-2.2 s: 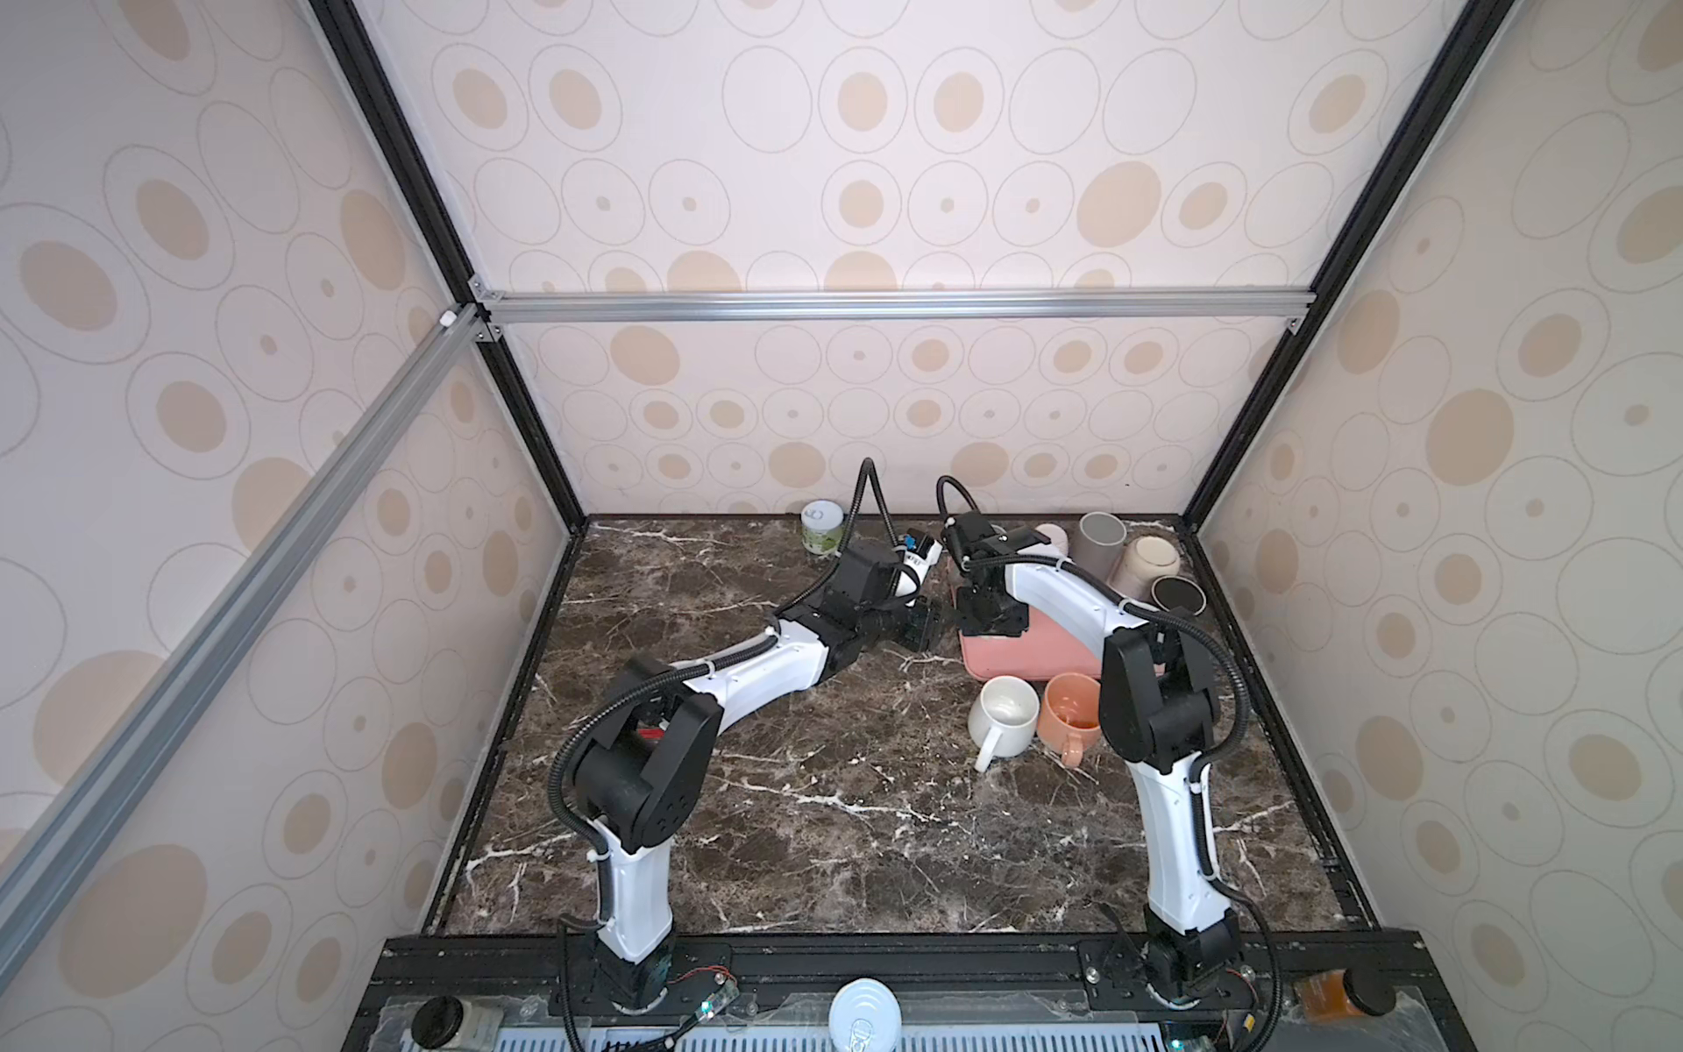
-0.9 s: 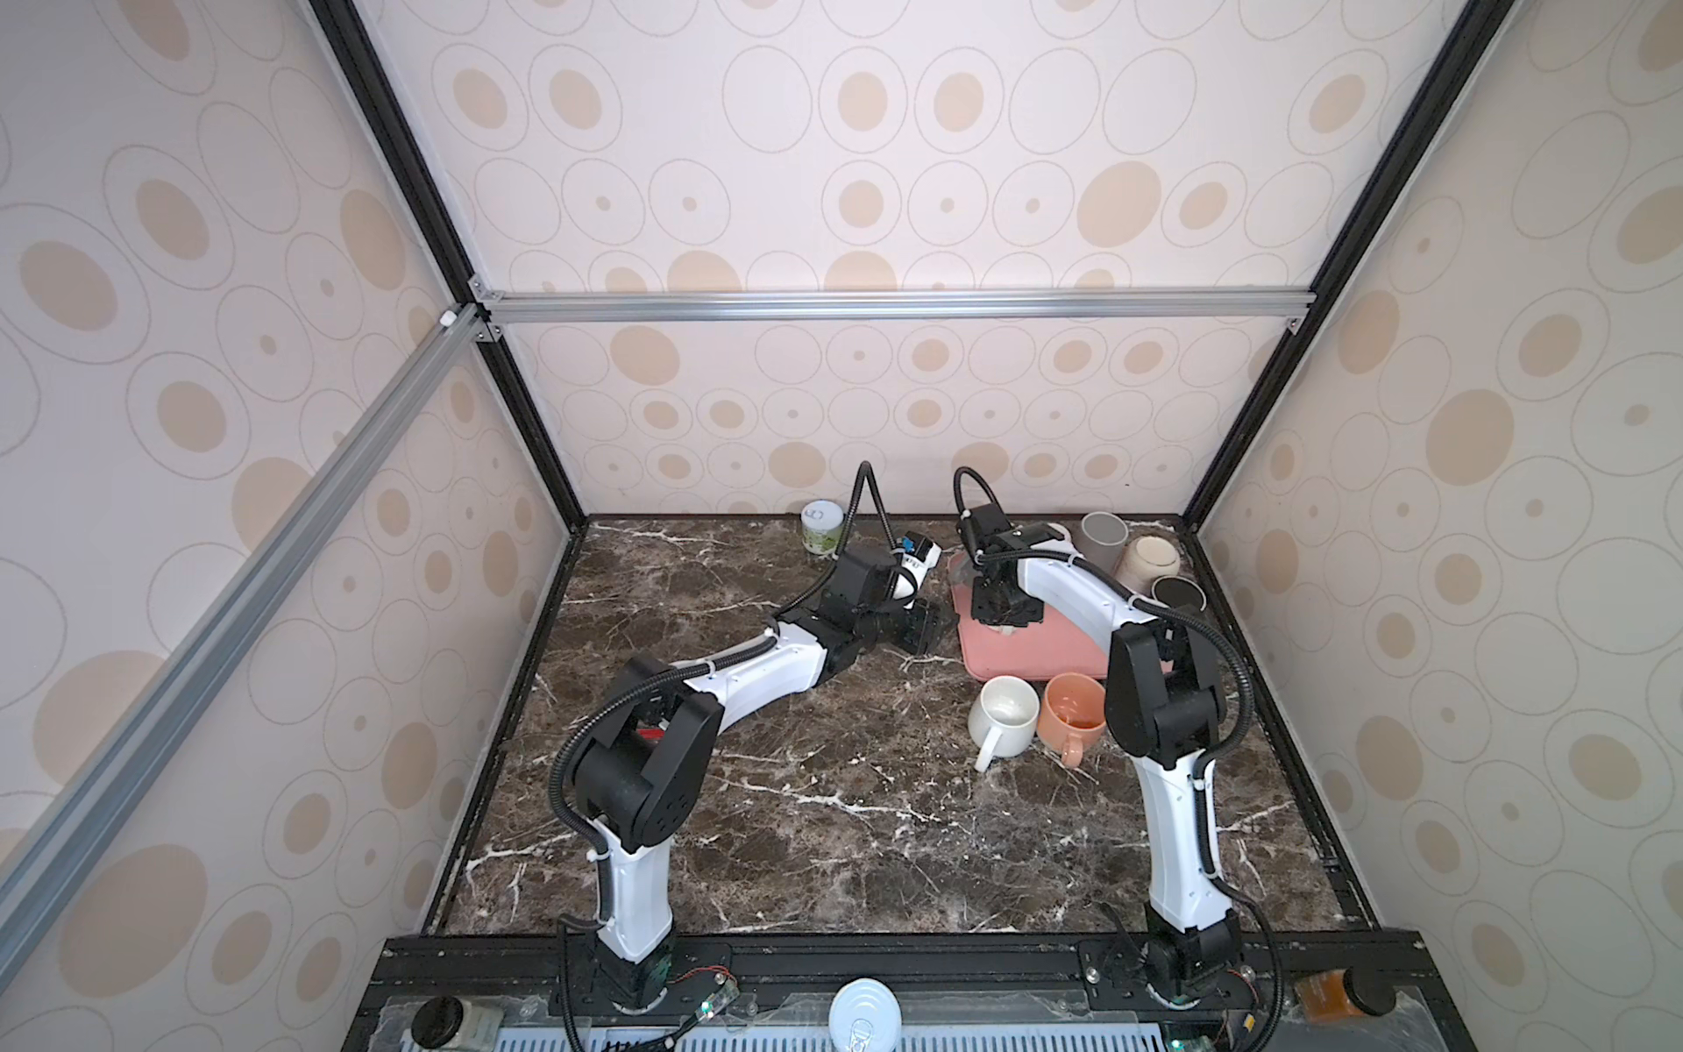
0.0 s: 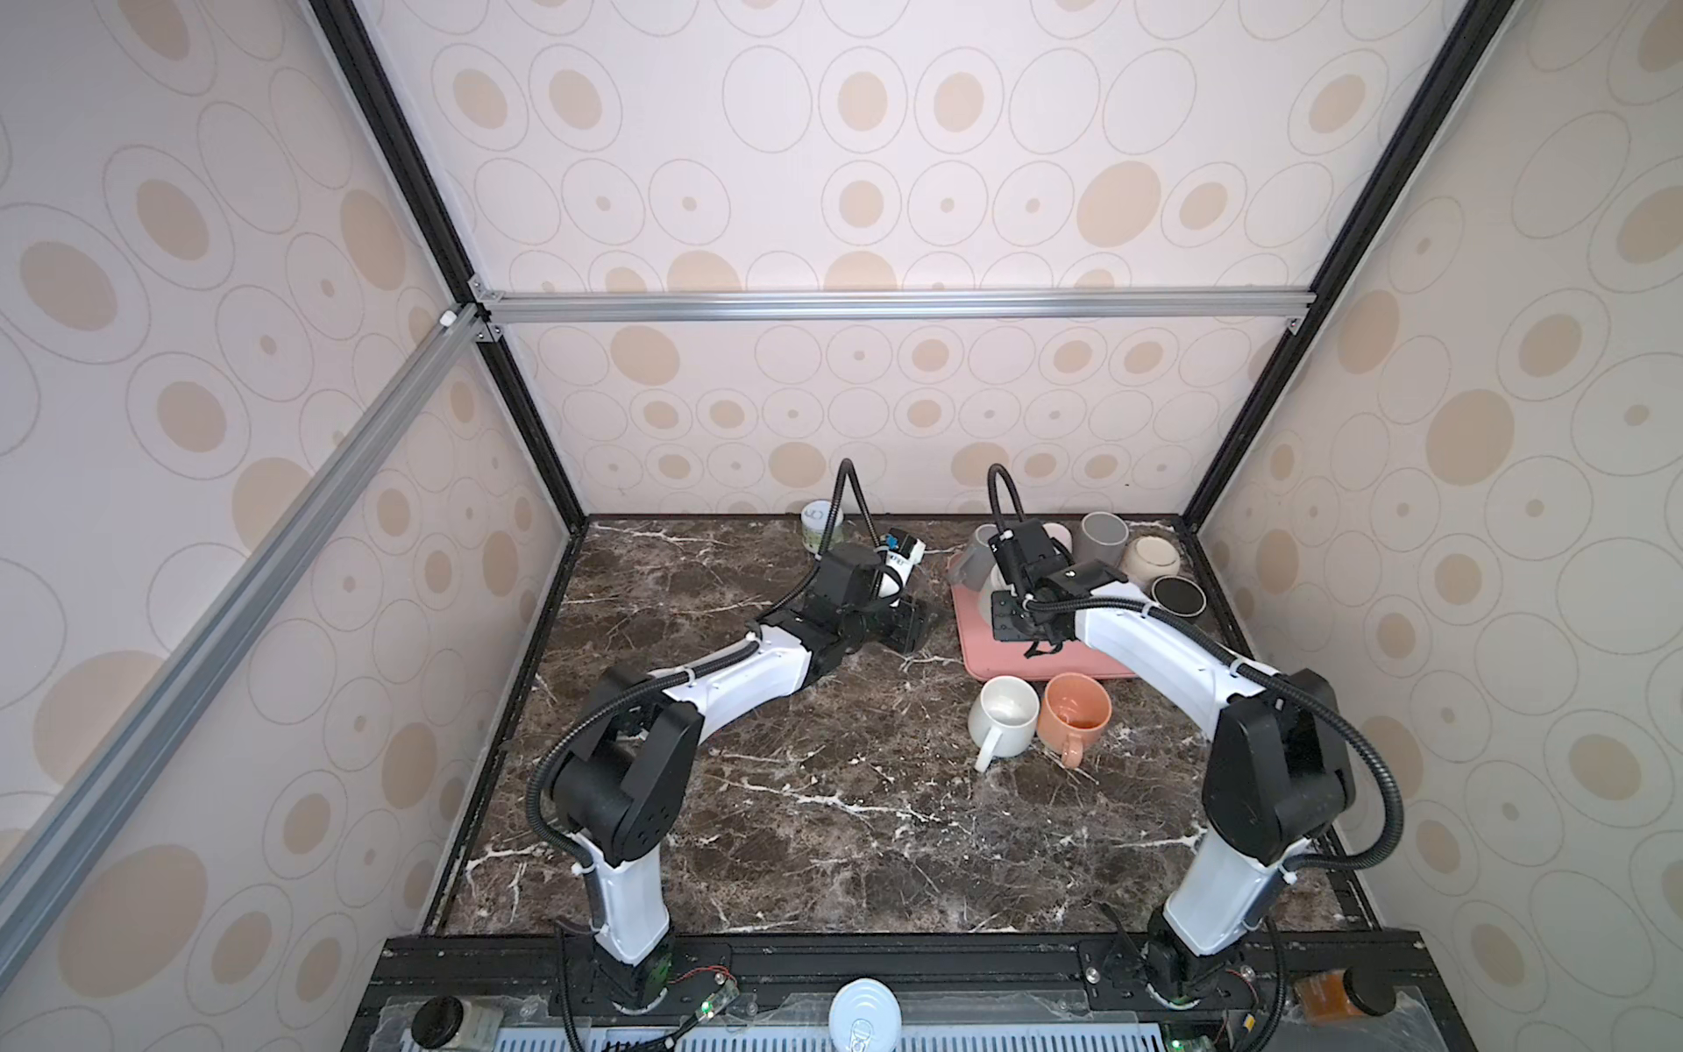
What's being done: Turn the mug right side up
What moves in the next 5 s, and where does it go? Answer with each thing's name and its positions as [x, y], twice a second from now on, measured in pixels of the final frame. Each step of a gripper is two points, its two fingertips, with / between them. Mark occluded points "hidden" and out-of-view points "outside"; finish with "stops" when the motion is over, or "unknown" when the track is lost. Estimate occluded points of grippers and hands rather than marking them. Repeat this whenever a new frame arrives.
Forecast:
white mug with red interior: [1002, 584] [994, 571] [957, 575] [943, 574] [936, 589] [930, 609] [924, 635] [916, 681] [919, 719] [937, 723] [941, 723]
robot's left gripper: [912, 601]/[943, 614] [849, 569]/[882, 573] [879, 563]/[894, 562] [913, 581]/[920, 580] [926, 588]/[927, 587] [925, 600]/[924, 600] [917, 626]/[918, 626] [939, 697]/[942, 698] [941, 735]/[943, 736] [959, 732]/[970, 741] [960, 698]/[980, 716]
robot's right gripper: [1016, 615]/[1024, 615] [1004, 597]/[1011, 598] [966, 605]/[971, 607] [955, 606]/[959, 608] [950, 616]/[955, 618] [952, 628]/[965, 635] [1059, 671]/[1090, 680] [1114, 721]/[1154, 734] [1144, 742]/[1181, 758] [1139, 742]/[1176, 757] [1138, 728]/[1175, 743]

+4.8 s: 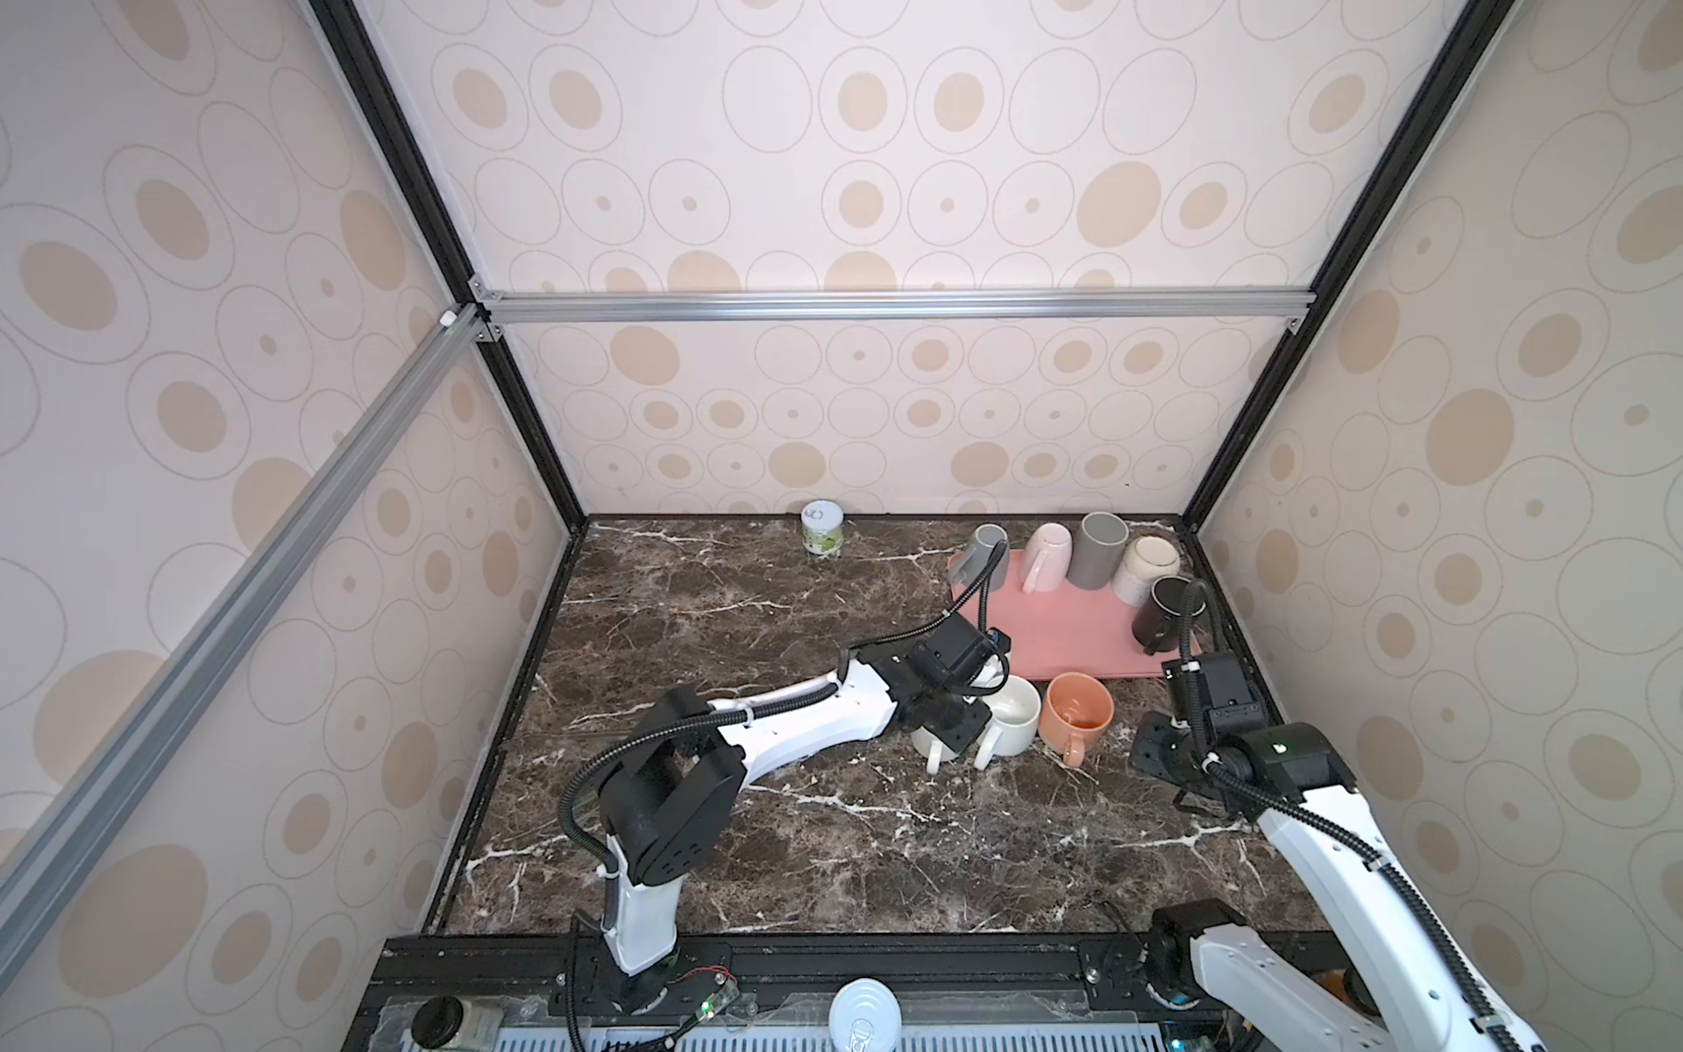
black mug: [1167, 615] [1167, 615] [1167, 615] [1165, 615] [1161, 615] [1147, 628] [1091, 631] [1049, 623] [1029, 602] [1014, 579] [995, 561]
robot's left gripper: [962, 713]/[979, 728] [964, 665]/[989, 686] [959, 657]/[986, 680] [945, 662]/[972, 684] [929, 654]/[956, 674] [931, 658]/[957, 678] [935, 660]/[961, 679] [935, 660]/[961, 679] [929, 656]/[958, 676] [879, 606]/[917, 627] [814, 560]/[862, 580]
robot's right gripper: [1138, 740]/[1175, 755] [1142, 693]/[1178, 709] [1152, 656]/[1186, 669] [1141, 627]/[1173, 638] [1160, 632]/[1172, 635] [1155, 657]/[1164, 660] [1093, 654]/[1102, 655] [1048, 641]/[1057, 641] [1032, 627]/[1041, 627] [1033, 610]/[1042, 611] [1008, 595]/[1016, 596]

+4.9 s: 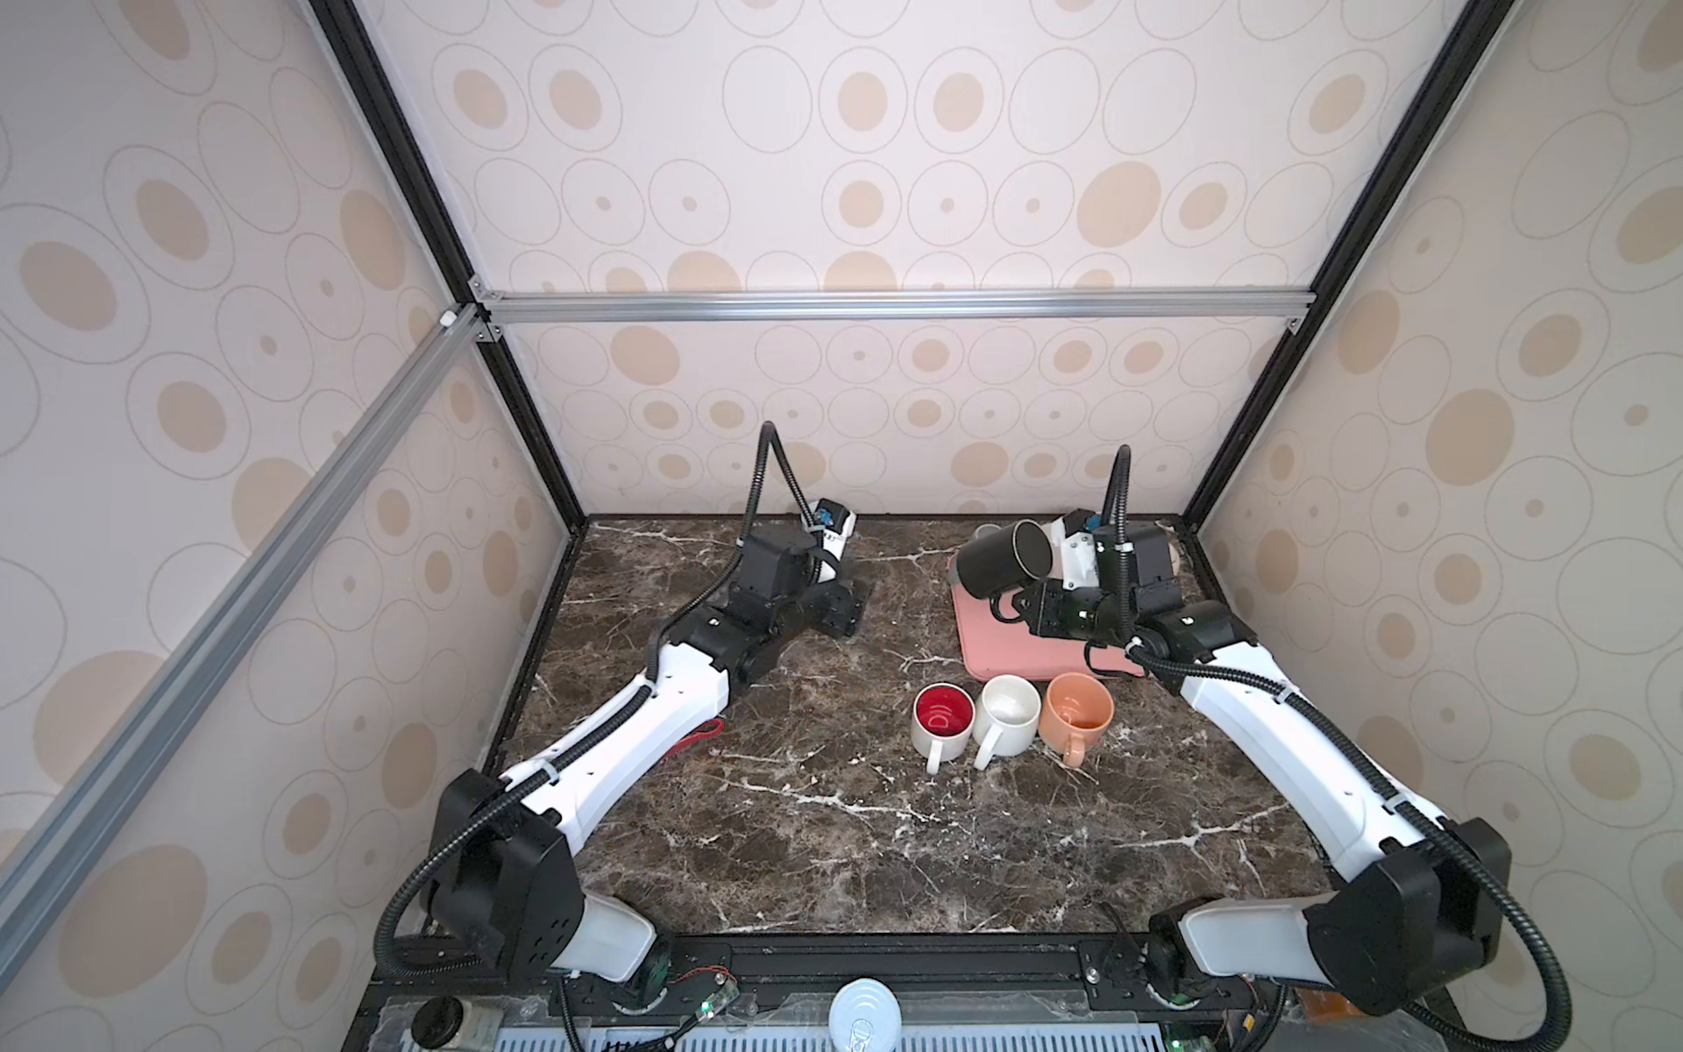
black mug: [1002, 560] [966, 563] [930, 567] [899, 571] [876, 571] [878, 581] [859, 583] [862, 597] [899, 632] [929, 646] [933, 649]
robot's left gripper: [822, 566]/[870, 586] [819, 561]/[855, 574] [842, 556]/[863, 571] [863, 565]/[871, 575] [871, 575]/[872, 578] [875, 583]/[876, 584] [868, 570]/[870, 570] [876, 604]/[880, 605] [919, 644]/[923, 646] [942, 662]/[945, 665] [944, 649]/[954, 660]
robot's right gripper: [1016, 596]/[1024, 596] [985, 599]/[991, 599] [952, 599]/[955, 600] [922, 615]/[925, 615] [899, 613]/[901, 613] [901, 612]/[911, 611] [930, 632]/[945, 629] [960, 660]/[981, 658] [1015, 669]/[1042, 674] [1050, 676]/[1078, 685] [1056, 680]/[1083, 690]

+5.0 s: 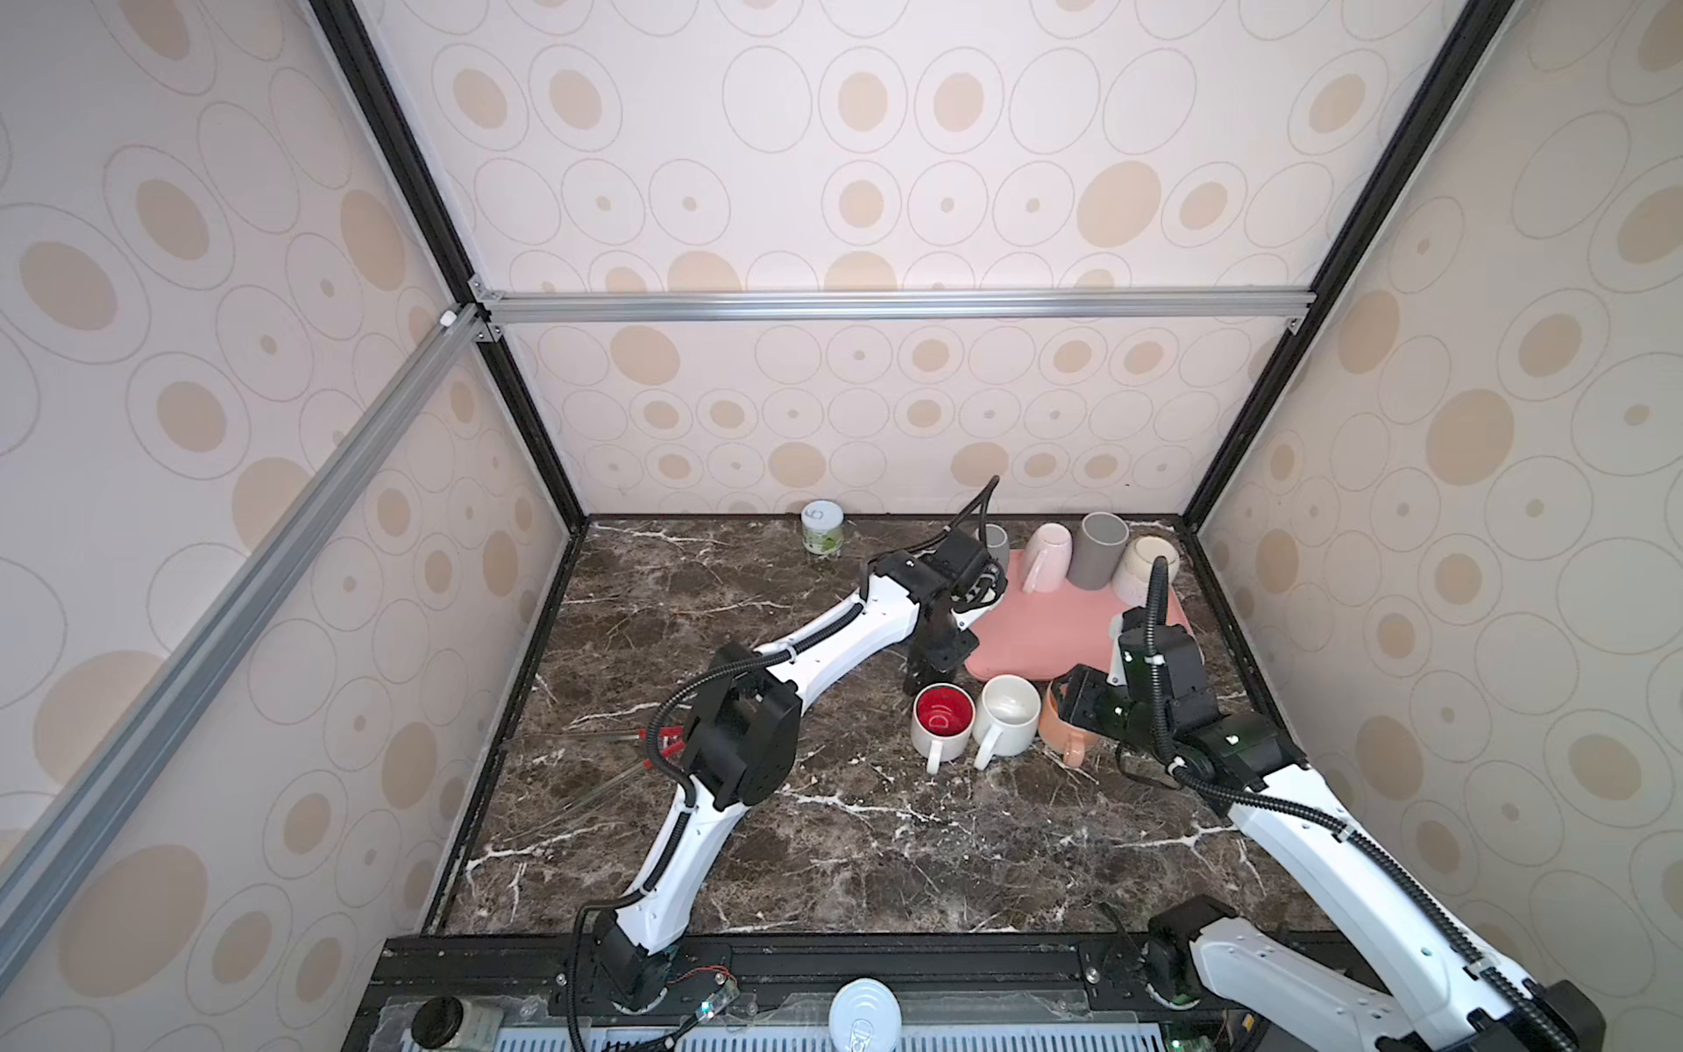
robot's left gripper: [944, 647]/[956, 659] [948, 630]/[964, 646] [945, 619]/[963, 639] [953, 586]/[976, 607] [964, 528]/[999, 550] [922, 525]/[952, 540] [937, 547]/[962, 562] [951, 555]/[971, 568] [957, 568]/[971, 578] [970, 581]/[975, 585] [960, 606]/[964, 611]
robot's right gripper: [1056, 680]/[1083, 690] [1056, 679]/[1083, 689] [1058, 682]/[1085, 692] [1057, 686]/[1086, 695] [1057, 684]/[1091, 693] [1045, 650]/[1076, 660] [1021, 634]/[1050, 644] [1011, 612]/[1038, 622] [1023, 616]/[1052, 626] [1045, 629]/[1075, 640] [1040, 642]/[1071, 654]

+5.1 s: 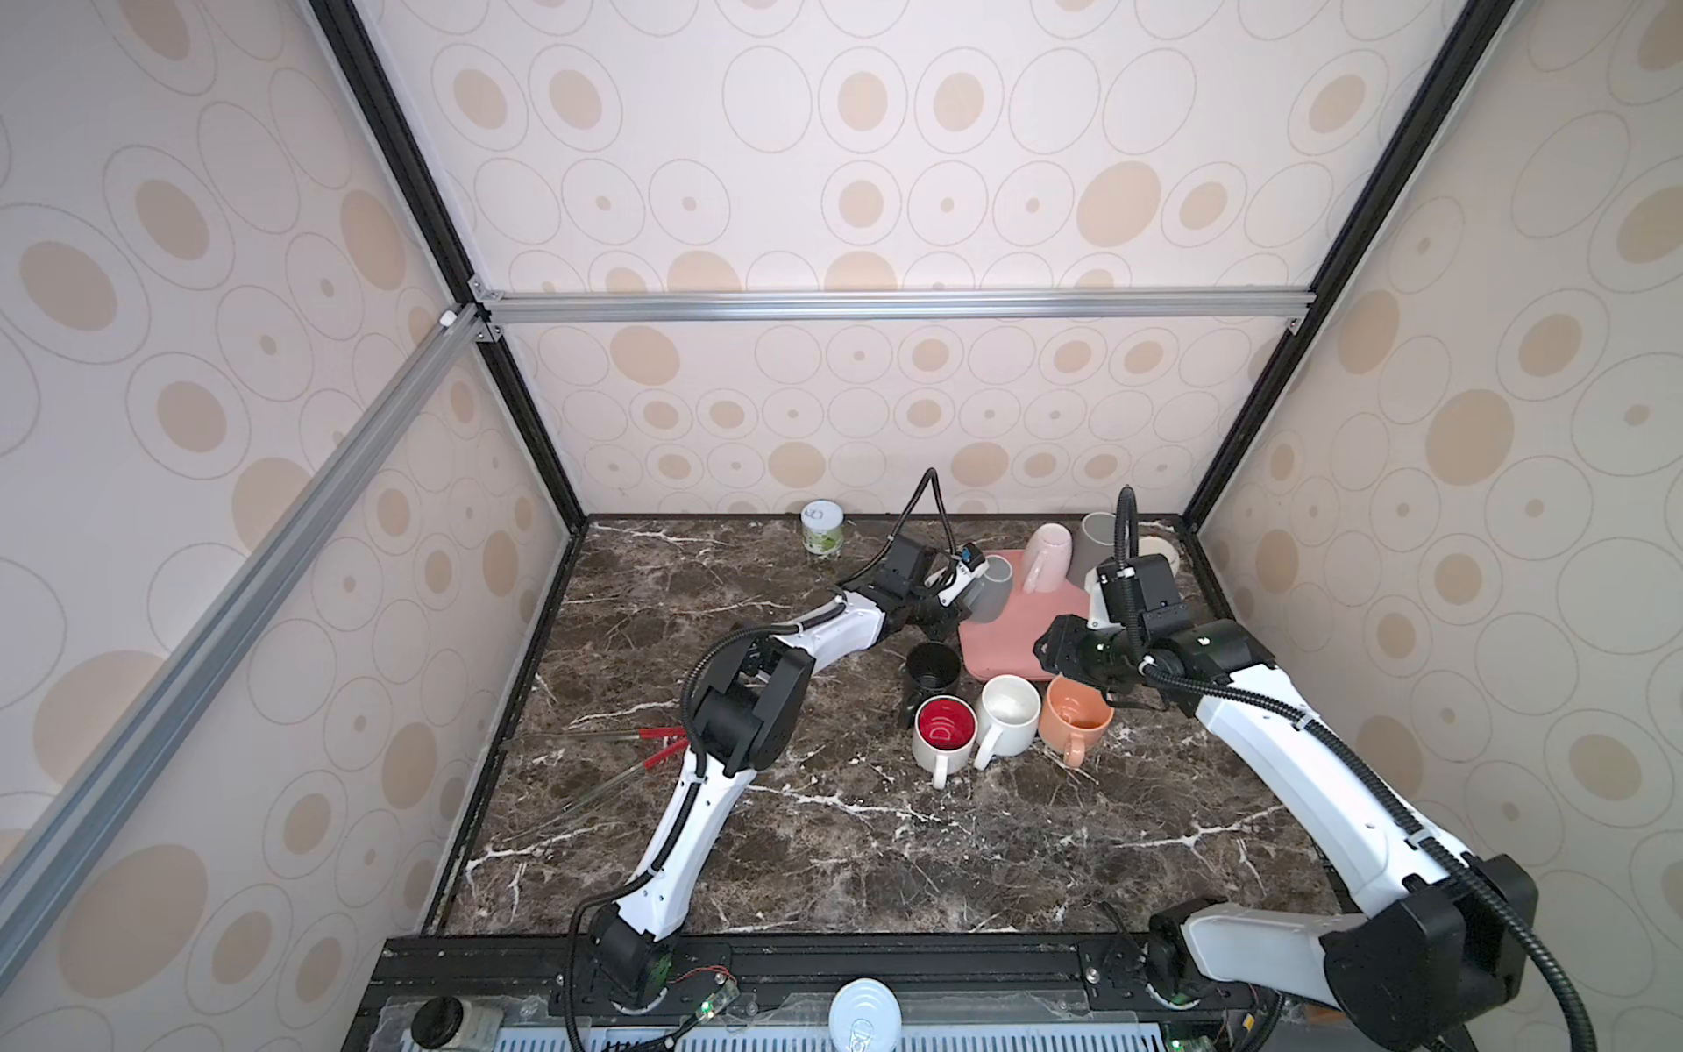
light grey mug: [986, 589] [984, 587] [985, 585] [986, 584] [983, 573] [977, 547] [946, 504] [924, 505] [920, 515] [917, 528] [908, 542]
robot's left gripper: [959, 606]/[965, 612] [937, 595]/[955, 614] [953, 583]/[970, 602] [961, 595]/[965, 600] [958, 593]/[962, 598] [953, 565]/[958, 570] [915, 529]/[921, 534] [906, 537]/[910, 540] [907, 543]/[910, 547] [905, 565]/[908, 568] [900, 587]/[902, 589]
robot's right gripper: [1037, 644]/[1067, 655] [1022, 643]/[1051, 655] [1009, 654]/[1037, 665] [1016, 670]/[1044, 682] [1026, 658]/[1054, 672] [1024, 634]/[1048, 649] [999, 598]/[1016, 612] [969, 561]/[978, 574] [955, 535]/[958, 548] [937, 528]/[932, 538] [912, 550]/[910, 551]

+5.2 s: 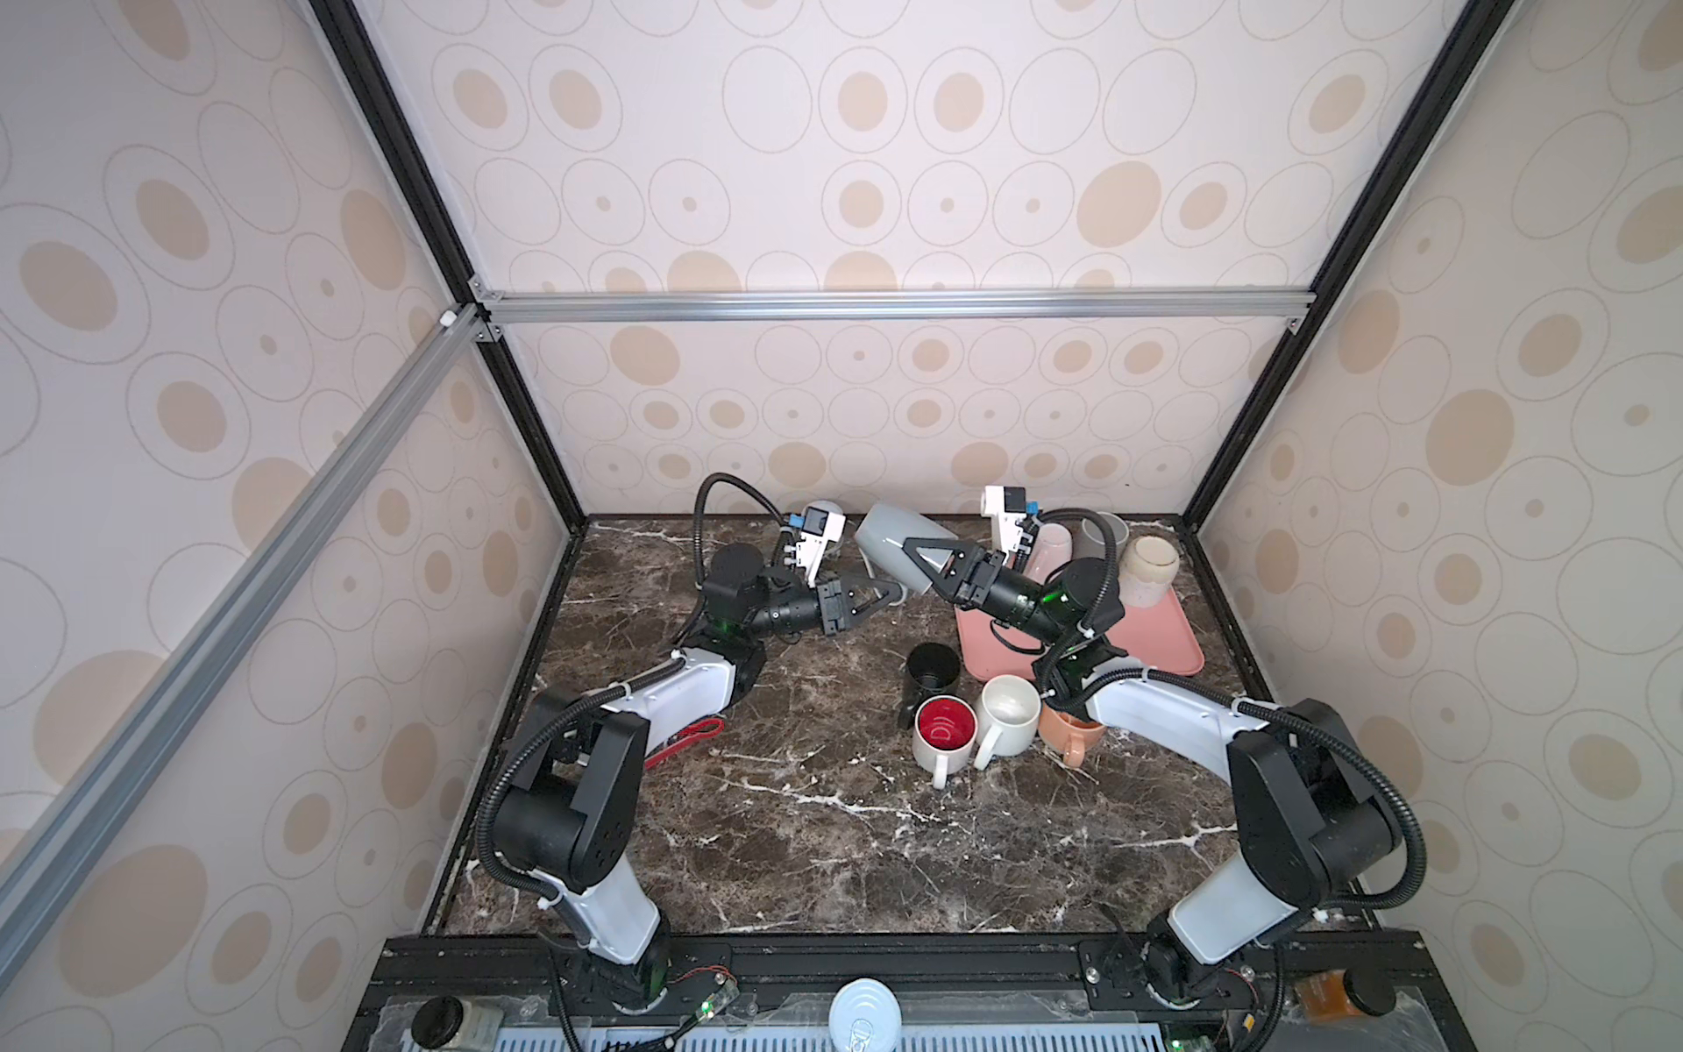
light grey mug: [905, 547] [907, 560] [912, 607] [918, 606] [918, 594] [918, 583] [926, 603] [934, 623] stops
robot's left gripper: [898, 590]/[901, 591] [889, 589]/[898, 596] [845, 582]/[867, 590] [800, 584]/[830, 593] [767, 590]/[803, 599] [763, 598]/[800, 608] [766, 606]/[802, 616] [767, 610]/[803, 620] [767, 609]/[804, 619] [771, 605]/[808, 616] [790, 600]/[825, 611]
robot's right gripper: [909, 552]/[908, 553] [908, 553]/[908, 554] [895, 593]/[897, 594] [889, 605]/[893, 606] [865, 623]/[870, 623] [870, 583]/[874, 582] [900, 599]/[904, 599] [904, 623]/[908, 623] [903, 628]/[915, 627] [905, 605]/[921, 603] [939, 590]/[956, 589]

